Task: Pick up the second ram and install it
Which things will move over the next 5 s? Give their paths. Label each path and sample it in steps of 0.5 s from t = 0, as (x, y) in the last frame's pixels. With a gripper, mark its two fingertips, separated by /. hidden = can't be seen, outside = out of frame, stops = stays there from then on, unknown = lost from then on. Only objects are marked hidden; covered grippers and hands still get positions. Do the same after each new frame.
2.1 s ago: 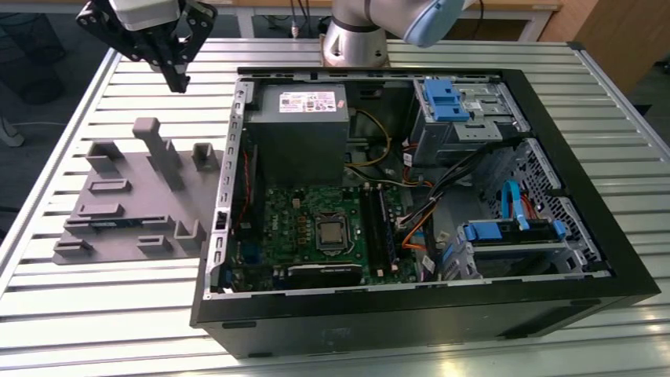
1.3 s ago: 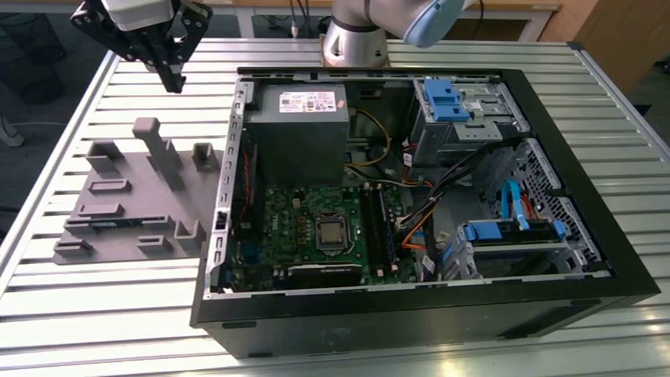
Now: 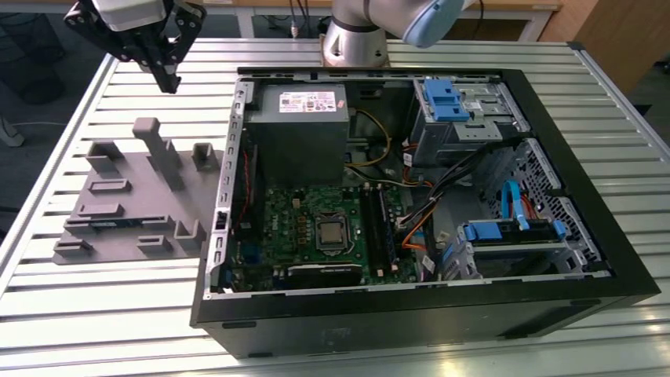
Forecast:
gripper: (172, 90)/(169, 90) (167, 90)/(164, 90) (157, 90)/(155, 90) (142, 91)/(139, 91) (121, 92)/(119, 92) (105, 97)/(103, 97) (96, 104)/(93, 104) (76, 108)/(74, 108) (54, 110)/(52, 110) (46, 111)/(44, 111) (46, 111)/(44, 111)

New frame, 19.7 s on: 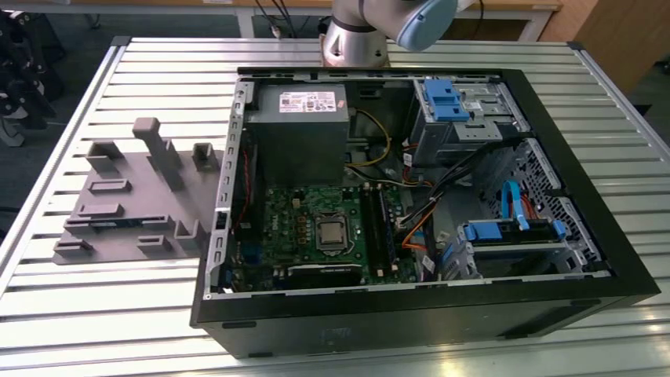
gripper: (45, 118)/(38, 129) (46, 117)/(37, 131) (48, 115)/(35, 135) (52, 120)/(39, 139) (55, 125)/(42, 145) (55, 131)/(43, 151) (59, 136)/(46, 156) (60, 139)/(48, 159) stops

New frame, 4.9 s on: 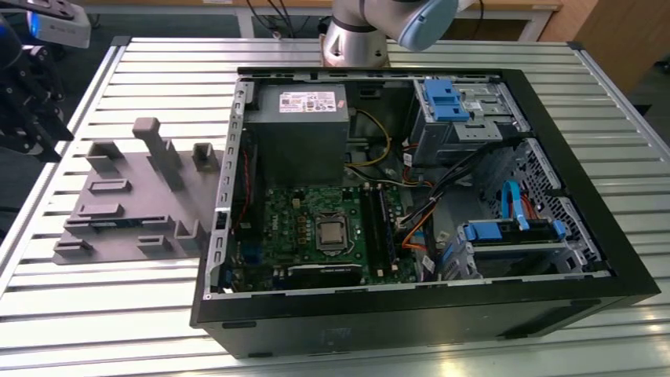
gripper: (63, 142)/(51, 162) (64, 143)/(52, 163) (67, 146)/(55, 166) (67, 146)/(55, 166) (68, 147)/(57, 167) (72, 149)/(60, 169) (74, 153)/(63, 172) (76, 156)/(65, 175) (78, 158)/(67, 178) (79, 160)/(69, 180) (81, 163)/(71, 182)

